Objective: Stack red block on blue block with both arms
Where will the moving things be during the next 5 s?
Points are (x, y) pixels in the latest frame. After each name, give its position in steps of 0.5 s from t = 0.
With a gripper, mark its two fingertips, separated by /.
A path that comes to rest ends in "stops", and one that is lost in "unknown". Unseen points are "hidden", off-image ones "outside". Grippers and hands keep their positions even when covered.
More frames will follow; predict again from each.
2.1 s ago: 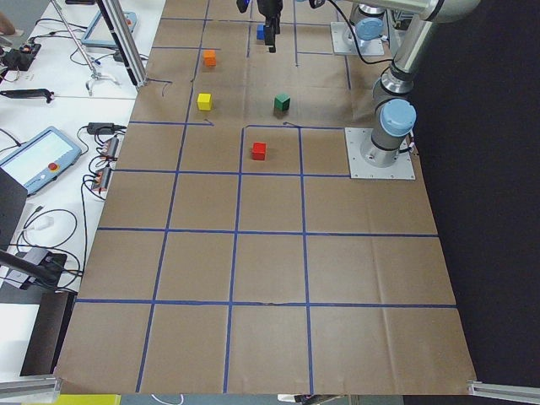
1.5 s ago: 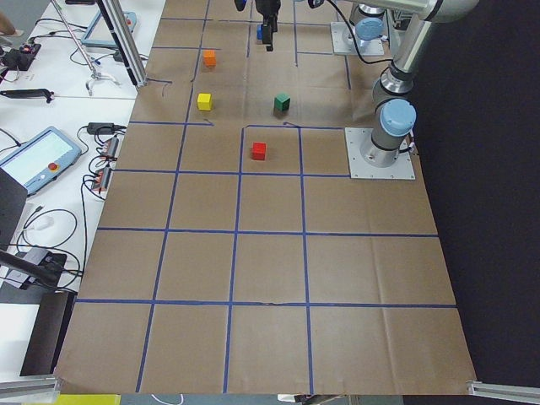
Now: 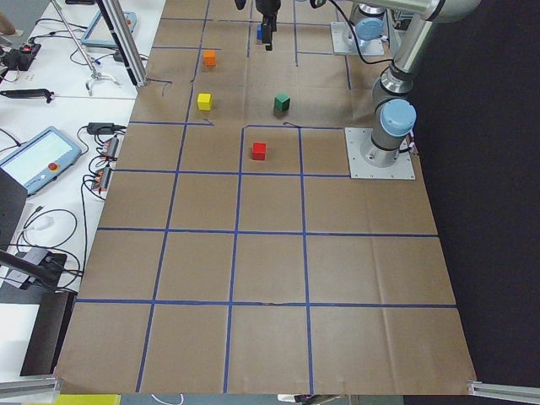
robot's left gripper: (269, 52)/(272, 35) (269, 53)/(272, 36) (267, 54)/(270, 37) (259, 62)/(263, 45) (246, 84)/(251, 68) (237, 116)/(241, 99) (239, 141)/(242, 124) (249, 153)/(252, 136) (254, 159)/(257, 142) (259, 163)/(260, 145) (261, 163)/(263, 153)

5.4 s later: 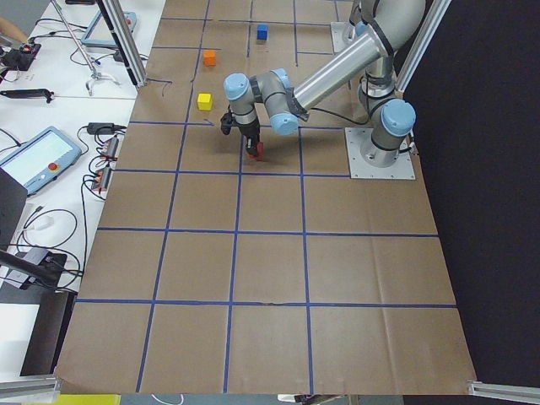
red block: (256, 151) (247, 104) (242, 76) (242, 71) (244, 76) stops
robot's left gripper: (256, 154)/(258, 144) (248, 112)/(249, 104) (239, 81)/(241, 74) (240, 81)/(243, 73) (243, 87)/(245, 80) (245, 88)/(247, 80) (246, 88)/(248, 80) (244, 85)/(248, 73) (239, 73)/(242, 59) (252, 65)/(256, 51) (261, 60)/(267, 44)

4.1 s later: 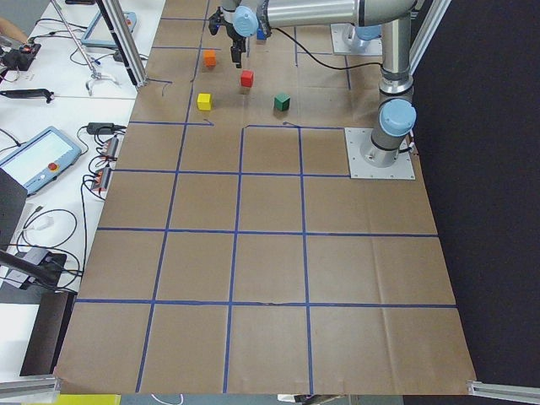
red block: (247, 78) (247, 78) (247, 78) (247, 78) (247, 78) (247, 78) (247, 78) (247, 76) (246, 71) (245, 66) hidden
robot's left gripper: (240, 71)/(243, 57) (257, 62)/(261, 47) (261, 61)/(268, 46) (261, 61)/(267, 45) (261, 62)/(267, 46) (261, 62)/(267, 46) (262, 62)/(268, 46) (262, 62)/(269, 46) (263, 62)/(269, 47) (263, 63)/(268, 47) (265, 67)/(268, 50)
robot's right gripper: outside outside outside (234, 27)/(237, 17) (230, 67)/(233, 55) (237, 82)/(239, 70) (241, 87)/(243, 74) (243, 89)/(245, 77) (244, 88)/(245, 80) (243, 79)/(244, 71) (240, 48)/(242, 42)

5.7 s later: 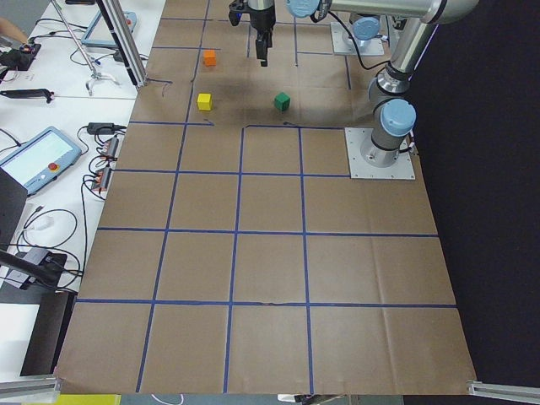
robot's right gripper: (253, 23)/(254, 16) (258, 19)/(259, 13) (255, 27)/(255, 21) (254, 32)/(255, 26) stops

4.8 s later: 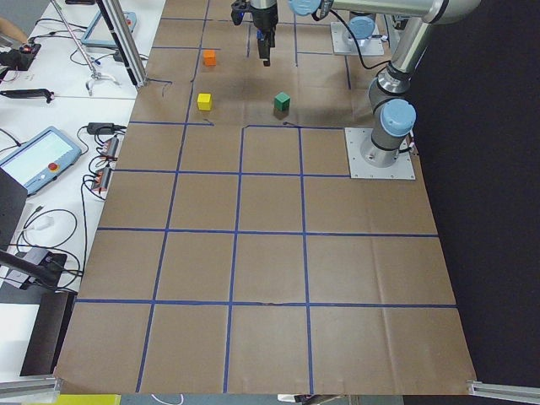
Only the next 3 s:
robot's right gripper: (258, 34)/(258, 28) (257, 33)/(257, 23) (258, 21)/(258, 10) outside outside outside outside

